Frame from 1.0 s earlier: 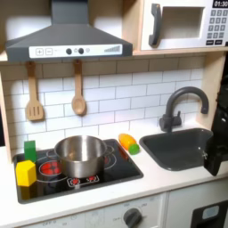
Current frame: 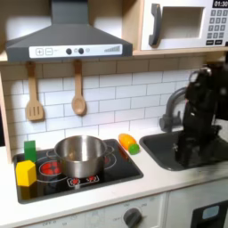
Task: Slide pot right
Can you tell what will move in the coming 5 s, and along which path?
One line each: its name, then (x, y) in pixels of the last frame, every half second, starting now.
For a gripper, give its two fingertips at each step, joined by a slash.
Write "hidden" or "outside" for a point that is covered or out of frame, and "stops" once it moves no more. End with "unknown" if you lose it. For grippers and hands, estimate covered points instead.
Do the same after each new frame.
stainless steel pot: (81, 156) (81, 156) (81, 156) (81, 156) (81, 156) (81, 156) (81, 156) (81, 156) (81, 156) (91, 155) (102, 154)
gripper: (182, 166)/(200, 160) (157, 156)/(174, 151) (132, 151)/(150, 146) (113, 150)/(130, 144) (98, 143)/(114, 138) (87, 144)/(104, 138) (79, 147)/(95, 142) (75, 155)/(91, 150) (77, 157)/(94, 152) (89, 160)/(105, 155) (101, 158)/(117, 154)

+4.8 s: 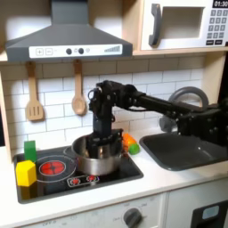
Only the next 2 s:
stainless steel pot: (97, 154) (110, 154) (122, 153) (128, 152) (128, 152)
gripper: (96, 159)/(112, 155) (109, 158)/(125, 153) (122, 157)/(138, 153) (126, 153)/(142, 150) (130, 140)/(146, 137)

